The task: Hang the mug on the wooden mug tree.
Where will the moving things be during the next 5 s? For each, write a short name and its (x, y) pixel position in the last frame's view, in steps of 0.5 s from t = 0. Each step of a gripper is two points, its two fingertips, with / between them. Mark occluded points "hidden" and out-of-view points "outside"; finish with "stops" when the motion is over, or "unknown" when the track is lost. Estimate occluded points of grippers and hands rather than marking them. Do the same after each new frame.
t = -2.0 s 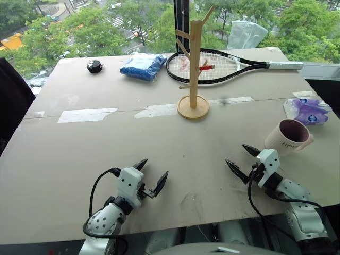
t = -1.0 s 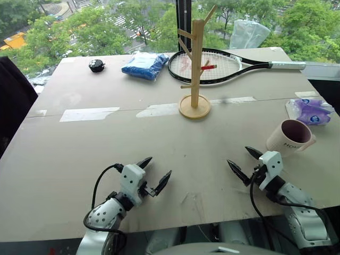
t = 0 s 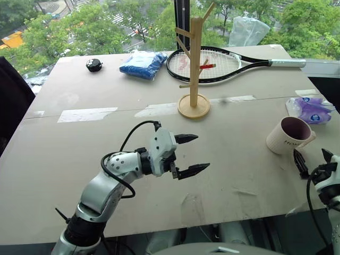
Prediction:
pink mug: (288, 137) (289, 137) (289, 136) (285, 137) (239, 103) (215, 75) (208, 75) (207, 76) (207, 78) (209, 73) (210, 73)
left gripper: (199, 137)/(210, 164) (199, 135)/(211, 161) (199, 135)/(212, 162) (197, 134)/(209, 160) (172, 114)/(193, 128) (166, 104)/(190, 118) (163, 101)/(188, 116) (164, 102)/(189, 117) (165, 102)/(190, 117) stops
right gripper: (294, 148)/(322, 148) (299, 143)/(321, 140) (301, 141)/(310, 135) (297, 147)/(305, 141) (252, 87)/(255, 82) (225, 53)/(228, 48) (214, 54)/(217, 50) (213, 57)/(216, 47) (213, 63)/(218, 38) (214, 56)/(220, 33) (215, 55)/(222, 33)

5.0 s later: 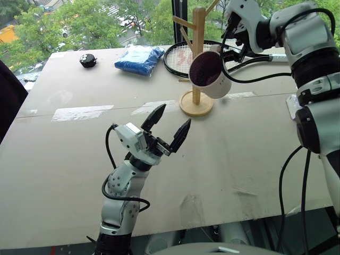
pink mug: (210, 73) (213, 62) (217, 66) (221, 71) (219, 77) (216, 80) (214, 75) (212, 76) (206, 84) (207, 84) (210, 85)
wooden mug tree: (198, 64) (197, 60) (199, 62) (199, 63) (199, 63) (198, 63) (198, 63) (197, 63) (201, 64) (202, 64) (206, 65)
left gripper: (166, 104)/(191, 118) (167, 104)/(192, 118) (168, 104)/(193, 119) (169, 105)/(194, 120) (170, 105)/(194, 120) (170, 106)/(194, 120) (169, 105)/(193, 119) (169, 105)/(193, 118) (169, 105)/(193, 119) (168, 105)/(192, 119) (161, 120)/(184, 132)
right gripper: (215, 55)/(222, 33) (224, 54)/(227, 42) (227, 59)/(230, 51) (229, 62)/(232, 56) (224, 68)/(227, 61) (220, 71)/(223, 64) (217, 66)/(220, 59) (216, 67)/(218, 58) (208, 73)/(211, 49) (219, 73)/(226, 47) (234, 119)/(242, 97)

